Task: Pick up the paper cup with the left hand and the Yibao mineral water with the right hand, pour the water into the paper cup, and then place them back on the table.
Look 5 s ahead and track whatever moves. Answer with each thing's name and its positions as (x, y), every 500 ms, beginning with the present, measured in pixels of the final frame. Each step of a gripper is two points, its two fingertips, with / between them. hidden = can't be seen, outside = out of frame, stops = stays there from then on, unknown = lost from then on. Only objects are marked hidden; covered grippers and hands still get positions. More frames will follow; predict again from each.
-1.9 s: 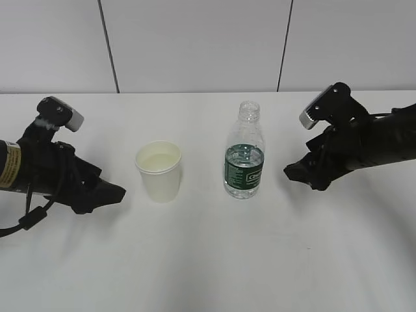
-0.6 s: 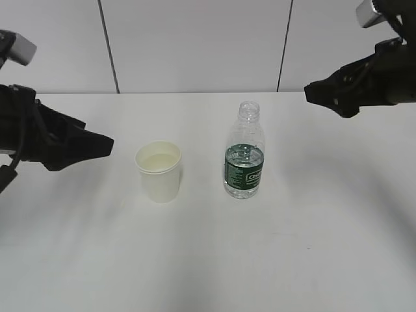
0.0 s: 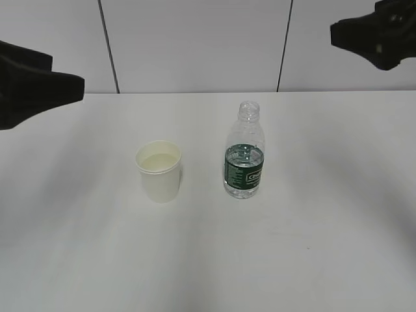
robot's left gripper: (52, 64)/(75, 82) (33, 35)/(51, 57) (29, 35)/(38, 63) (31, 38)/(38, 68) (31, 39)/(38, 69) (31, 39)/(38, 69) (31, 39)/(38, 69) (18, 20)/(34, 42) outside/(22, 19) outside outside
robot's right gripper: (337, 34)/(372, 16) outside outside outside outside outside outside stops

